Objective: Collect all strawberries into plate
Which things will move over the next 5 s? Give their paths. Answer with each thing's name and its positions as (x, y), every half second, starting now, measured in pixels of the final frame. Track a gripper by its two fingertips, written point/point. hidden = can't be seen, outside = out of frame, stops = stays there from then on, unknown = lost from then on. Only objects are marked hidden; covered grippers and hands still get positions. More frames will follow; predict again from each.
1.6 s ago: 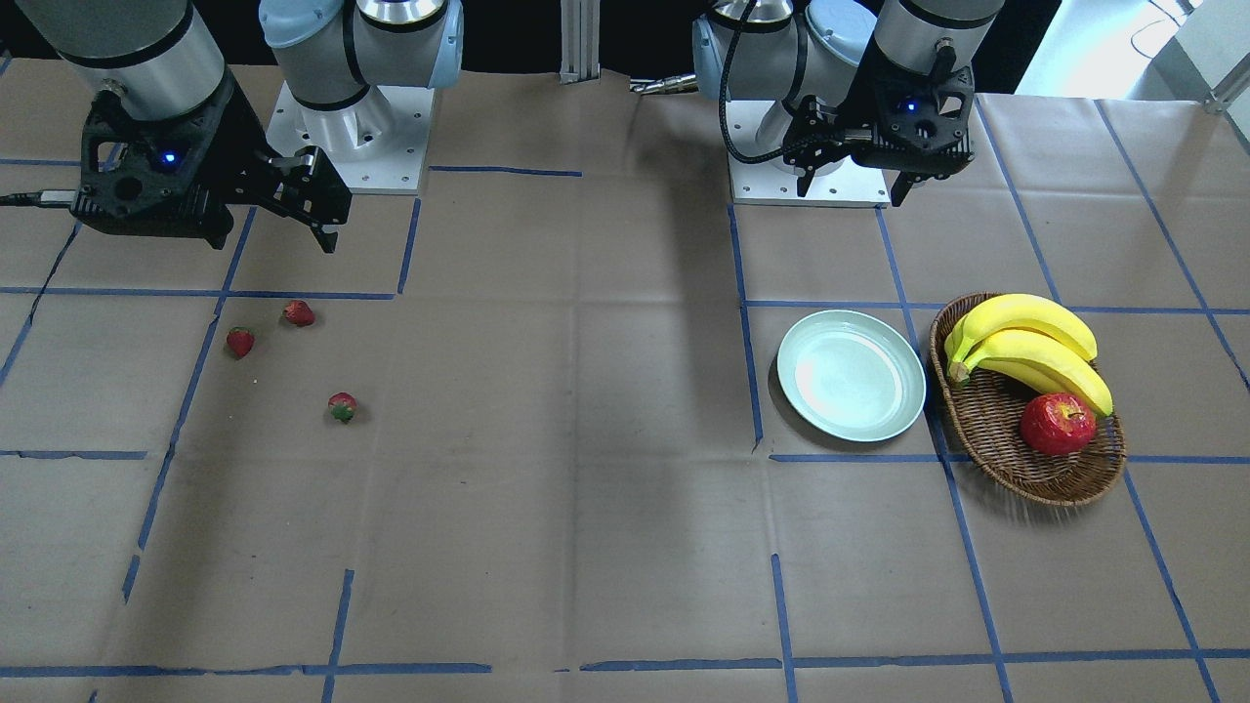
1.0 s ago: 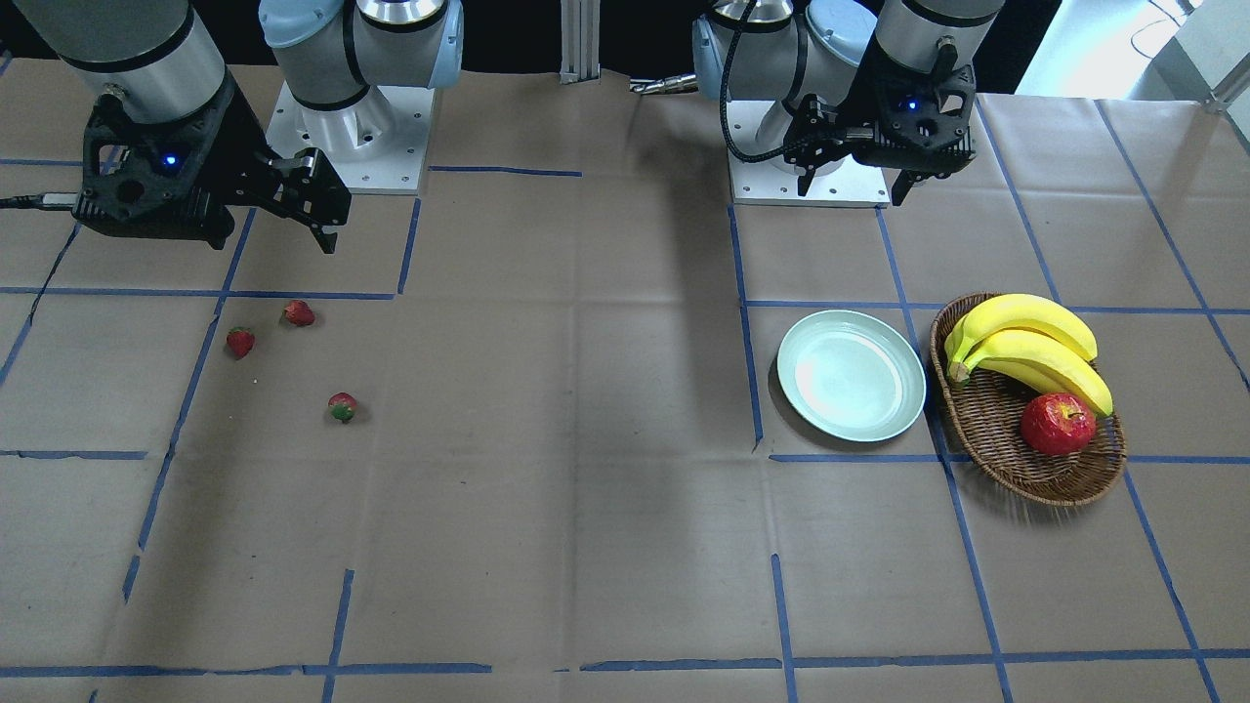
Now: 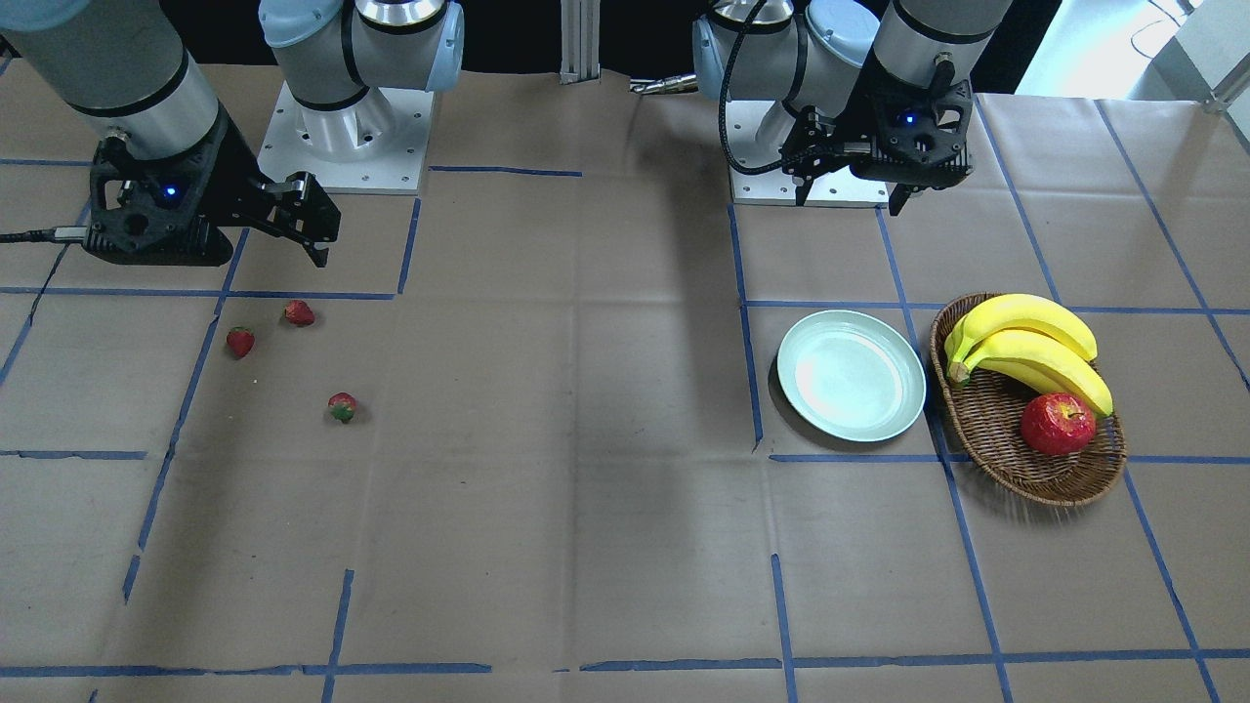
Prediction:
red strawberry with green cap: (342, 406) (342, 406) (342, 406) (342, 407) (341, 409) (340, 412) hidden hidden hidden (580, 432) (580, 432)
robot's left gripper: (888, 210)/(803, 201) (887, 212)/(802, 203) (887, 212)/(802, 203) (887, 212)/(802, 203) (886, 213)/(801, 204) (885, 214)/(800, 205) (884, 214)/(800, 205) (884, 214)/(800, 204) (886, 211)/(801, 202) (874, 223)/(793, 214) (862, 260)/(783, 253)
robot's right gripper: (323, 262)/(227, 261) (336, 323)/(252, 326) (351, 371)/(277, 372) (363, 399)/(294, 400) (369, 404)/(311, 406) (355, 411)/(331, 412) (395, 418)/(369, 419) (566, 422)/(542, 423) (599, 423)/(575, 423) (602, 419)/(556, 419) (515, 379)/(437, 381)

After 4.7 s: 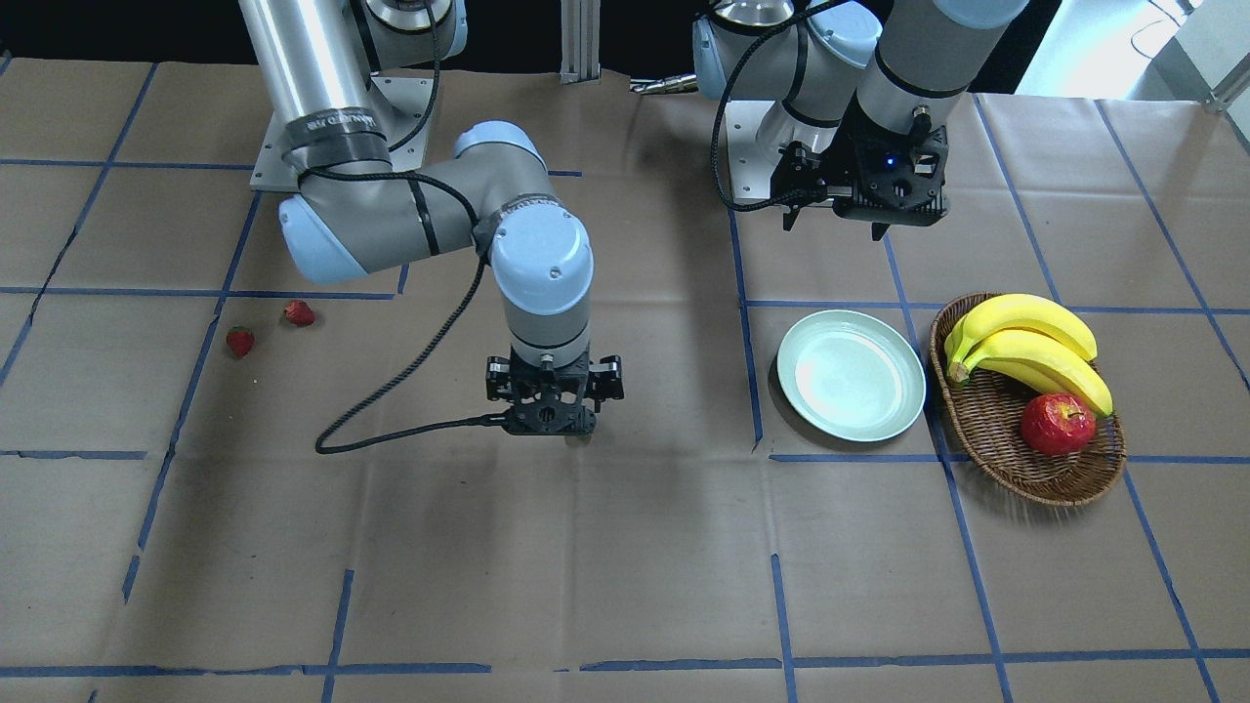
red strawberry: (297, 312) (297, 312) (297, 312) (297, 312) (297, 312) (297, 312) (297, 312) (288, 316) (268, 324) (258, 328) hidden
robot's left gripper: (871, 234)/(790, 226) (846, 276)/(768, 269) (740, 361)/(665, 349) (660, 403)/(588, 389) (640, 431)/(572, 421) (623, 431)/(561, 424) (611, 430)/(567, 425) (613, 430)/(589, 426) (745, 386)/(721, 384) (856, 358)/(833, 354) (887, 364)/(864, 360)
robot's right gripper: (593, 407)/(526, 407) (458, 352)/(379, 356) (333, 309)/(258, 316) (324, 308)/(254, 316) (329, 324)/(263, 330) (334, 314)/(270, 320) (334, 310)/(276, 316) (317, 317)/(291, 320) (288, 327)/(261, 329) (292, 347)/(263, 349) (417, 384)/(388, 385)

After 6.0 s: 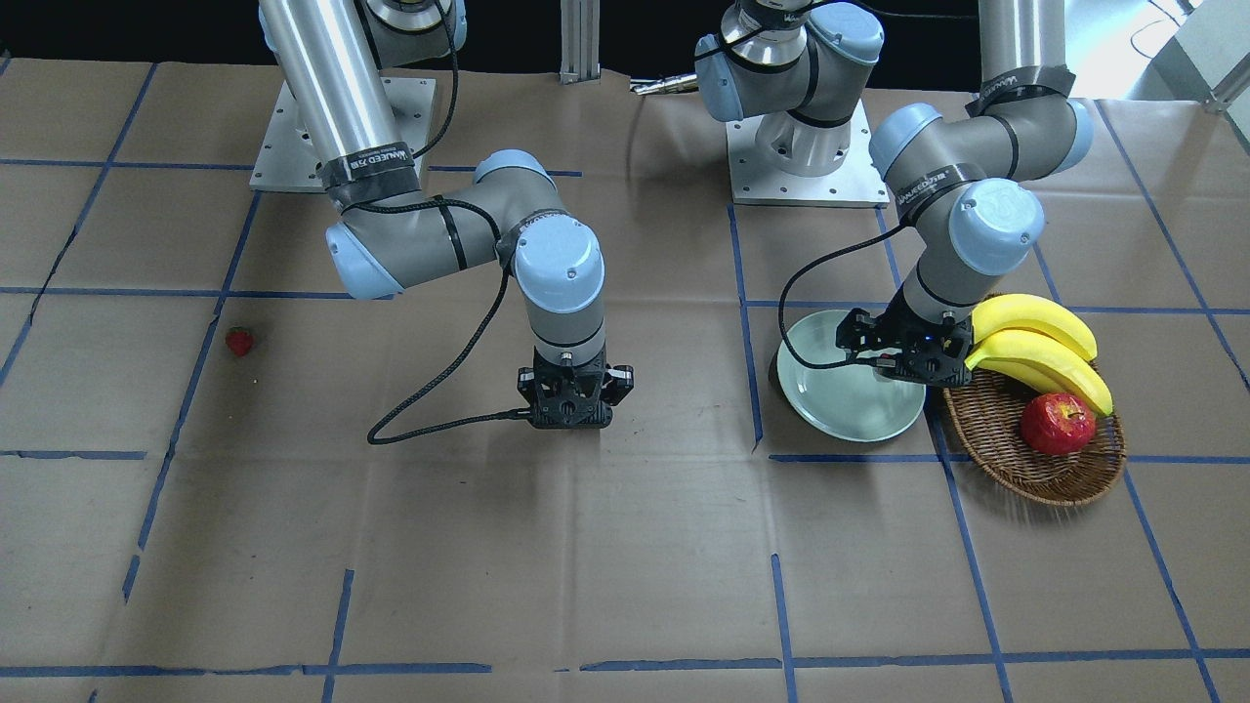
robot's left gripper: (917, 369)/(851, 359) (907, 380)/(842, 368) (859, 383)/(792, 374) (748, 384)/(678, 378) (646, 404)/(579, 397) (627, 417)/(563, 411) (616, 422)/(566, 417) (615, 423)/(591, 420) (765, 398)/(739, 393) (863, 376)/(839, 371) (883, 373)/(836, 363)
robot's right gripper: (594, 413)/(569, 413) (610, 416)/(552, 416) (549, 384)/(475, 385) (378, 357)/(299, 361) (253, 337)/(175, 341) (269, 336)/(198, 341) (277, 342)/(211, 347) (270, 342)/(221, 345) (251, 340)/(227, 342) (219, 329)/(193, 330) (315, 345)/(289, 344)

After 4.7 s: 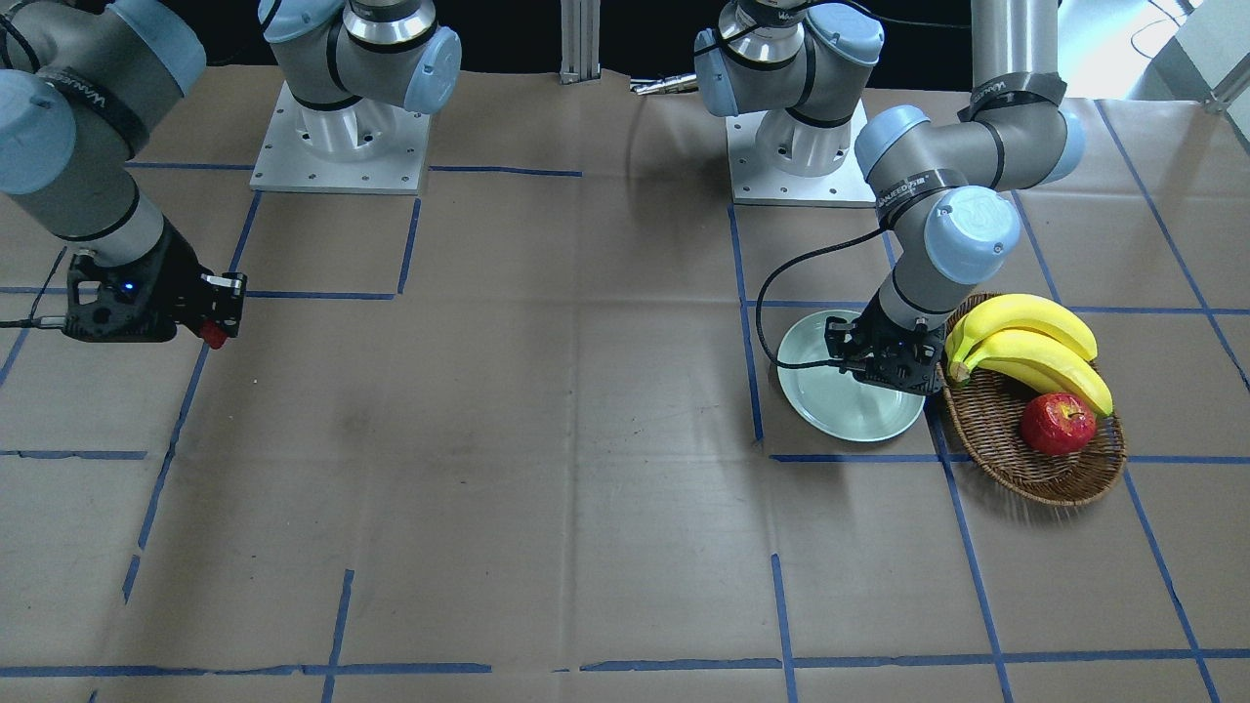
red strawberry: (213, 334) hidden hidden hidden (580, 414) (580, 414) (580, 414) hidden hidden hidden hidden
robot's left gripper: (869, 374)/(845, 369) (895, 373)/(831, 360) (878, 374)/(812, 365) (850, 376)/(784, 368) (835, 379)/(768, 372) (766, 386)/(698, 381) (646, 403)/(579, 396) (614, 424)/(550, 418) (600, 424)/(561, 421) (596, 420)/(574, 417) (718, 403)/(695, 399)
robot's right gripper: (235, 332)/(209, 333) (387, 354)/(361, 353) (559, 384)/(535, 382) (590, 405)/(568, 403) (593, 404)/(528, 397) (460, 344)/(379, 339) (352, 262)/(261, 257) (338, 239)/(243, 234) (334, 242)/(238, 235) (338, 240)/(240, 235) (330, 241)/(230, 238)

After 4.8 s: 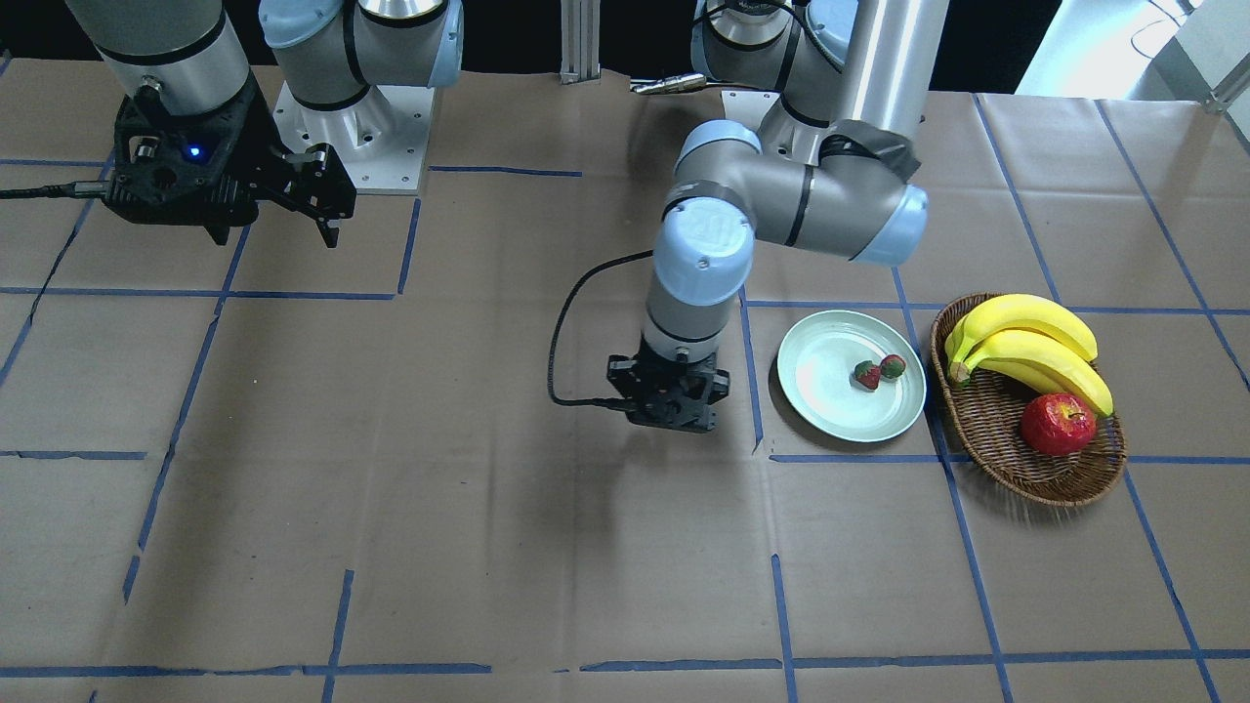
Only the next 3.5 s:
robot's left gripper: (664, 415)/(642, 412) (805, 374)/(783, 370) (841, 356)/(820, 352) (870, 359)/(817, 350) (885, 325)/(817, 318) (855, 249)/(769, 238) stops

